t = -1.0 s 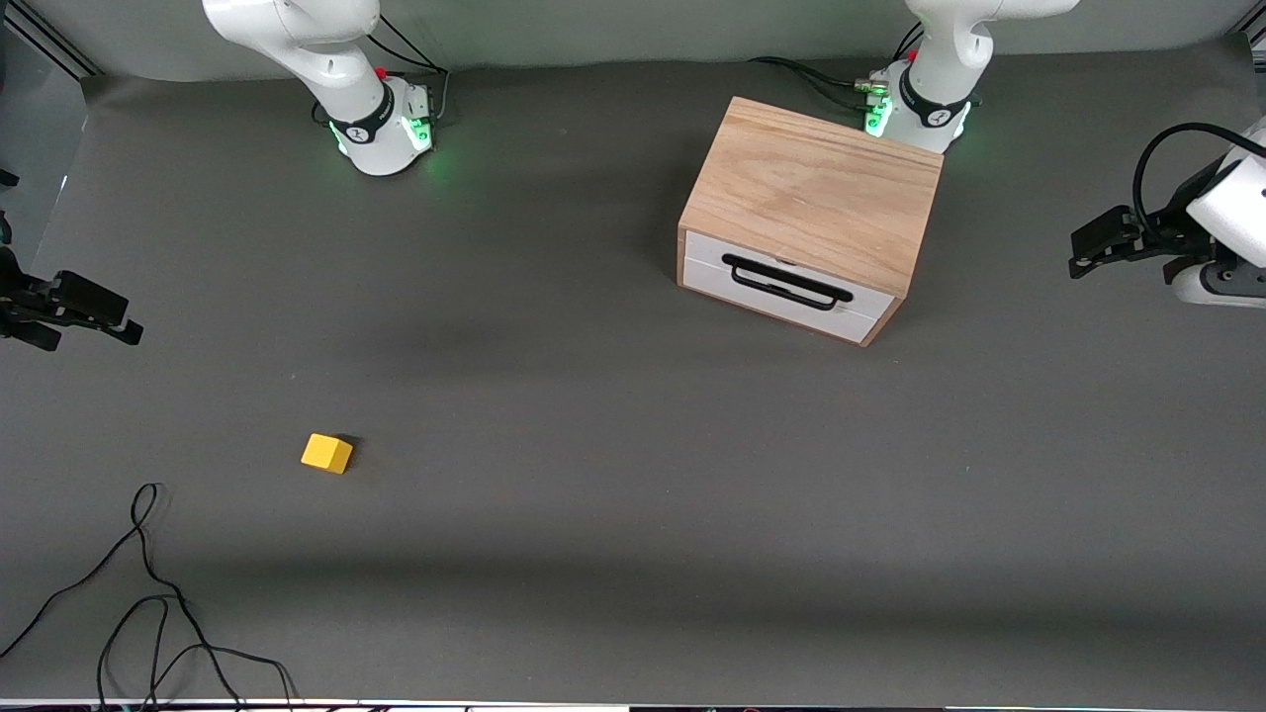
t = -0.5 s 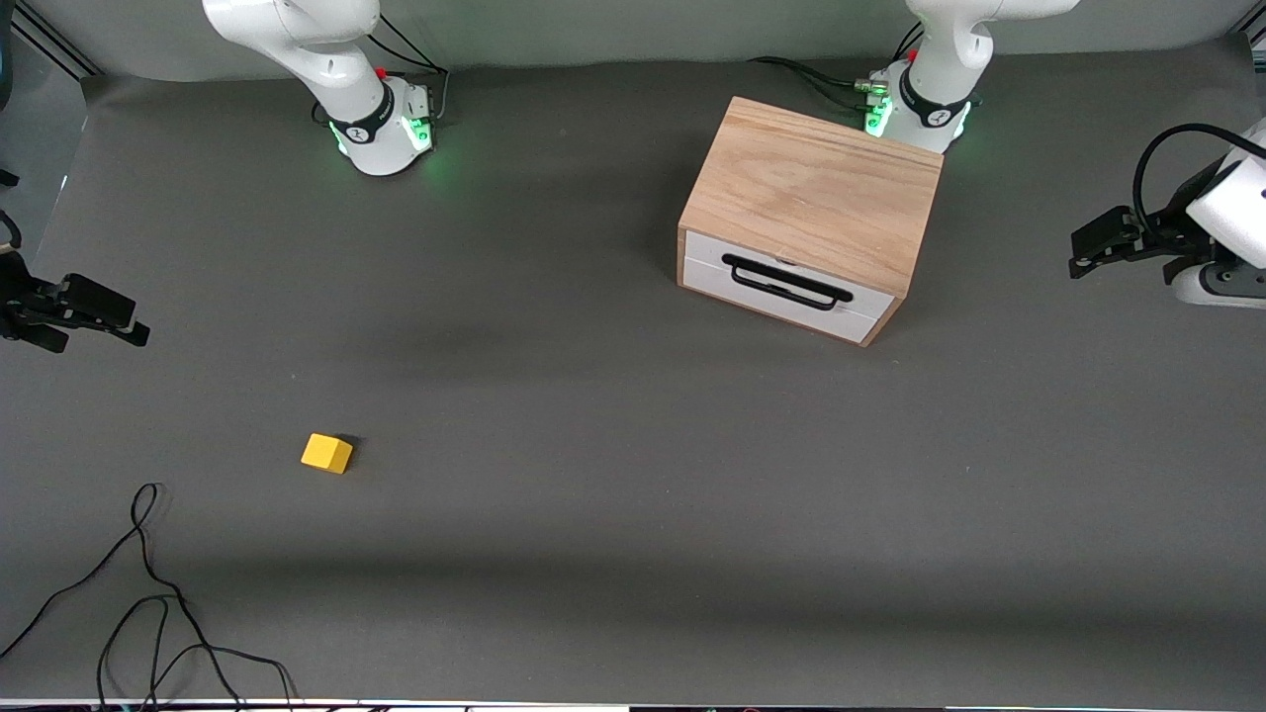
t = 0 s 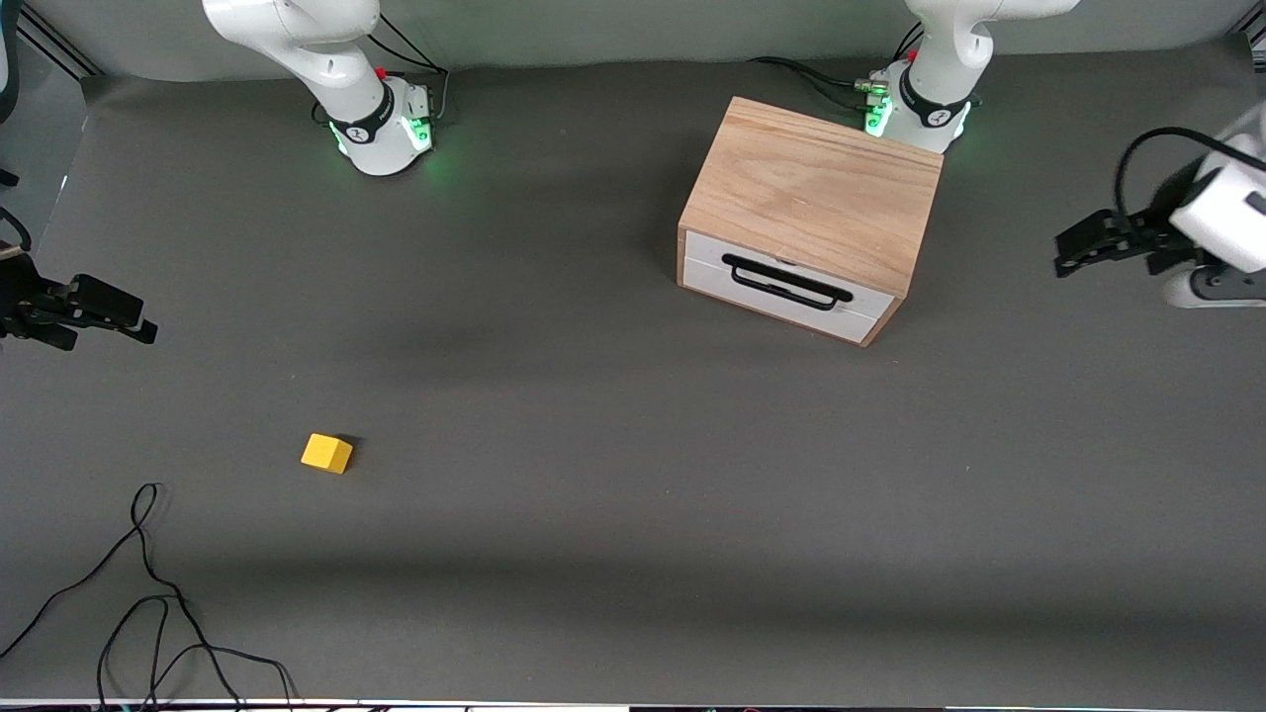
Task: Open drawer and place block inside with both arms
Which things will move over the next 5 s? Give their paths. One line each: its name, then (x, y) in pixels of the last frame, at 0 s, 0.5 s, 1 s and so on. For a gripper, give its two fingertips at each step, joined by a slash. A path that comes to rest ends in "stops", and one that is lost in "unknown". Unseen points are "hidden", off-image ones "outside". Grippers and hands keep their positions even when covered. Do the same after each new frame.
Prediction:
yellow block: (326, 453) (326, 453) (326, 453) (326, 453) (326, 453) (326, 453) (316, 451) (324, 432) (394, 419) (435, 406) (481, 385)
white-fronted wooden drawer: (803, 247) (803, 247) (803, 247) (803, 247) (803, 247) (803, 247) (803, 247) (802, 252) (791, 274) (784, 291) (779, 301)
robot's left gripper: (1063, 269)/(1148, 267) (895, 256)/(963, 219) (781, 256)/(820, 197) (769, 308)/(799, 250) (761, 338)/(788, 285) (762, 337)/(787, 287) (760, 340)/(785, 290) (757, 348)/(782, 298) (747, 376)/(772, 326) (738, 404)/(763, 353) (726, 414)/(752, 364)
robot's right gripper: (77, 343)/(151, 337) (111, 363)/(181, 358) (198, 436)/(258, 433) (284, 473)/(336, 470) (292, 468)/(344, 465) (290, 460)/(339, 458) (295, 462)/(325, 461) (287, 440)/(319, 443) (369, 423)/(400, 434) (408, 410)/(438, 429) (460, 387)/(491, 408)

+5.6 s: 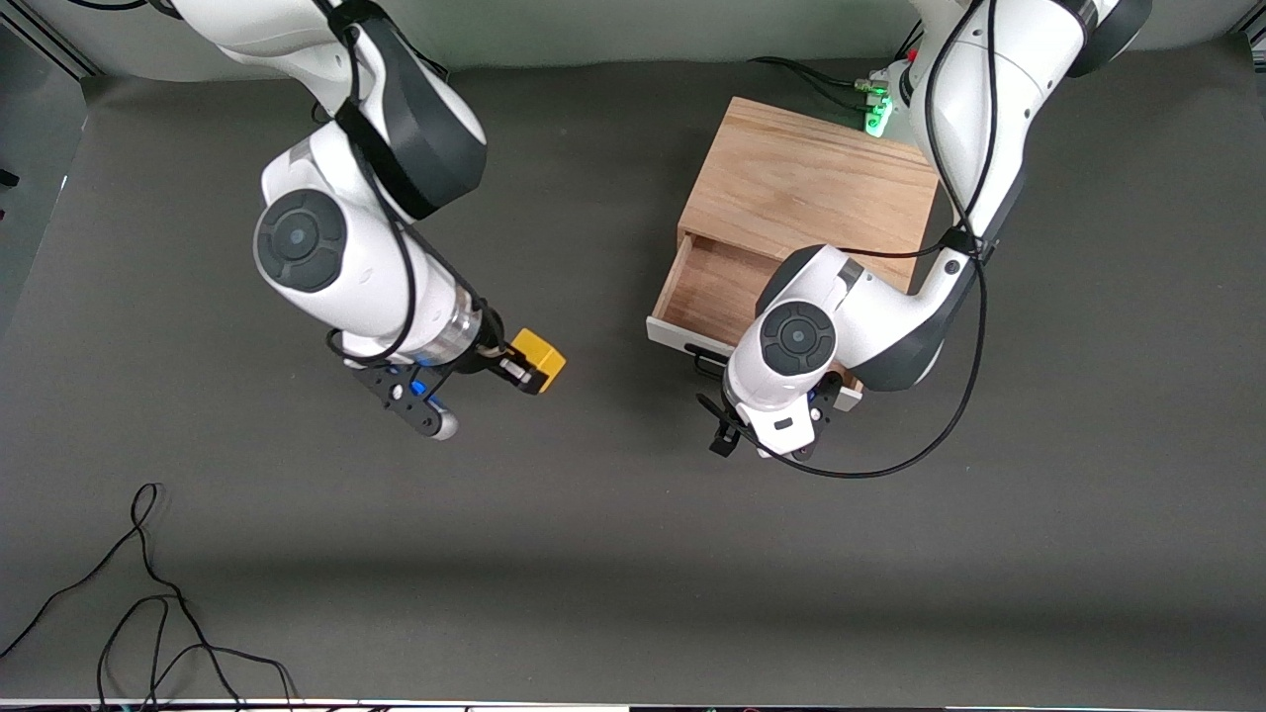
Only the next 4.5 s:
yellow block: (536, 360) (570, 342) (628, 325) (700, 300) (710, 310) stops
robot's left gripper: (723, 437)/(747, 386) (717, 454)/(740, 402) (815, 496)/(838, 437) (1022, 440)/(1065, 389) (1104, 341)/(1173, 316) (1096, 277)/(1179, 273) stops
robot's right gripper: (508, 359)/(538, 381) (538, 341)/(568, 364) (600, 325)/(629, 347) (690, 296)/(722, 311) (694, 311)/(724, 325) (695, 306)/(727, 321) (685, 302)/(739, 328) (506, 344)/(572, 368) (201, 358)/(263, 378) (78, 346)/(145, 353)

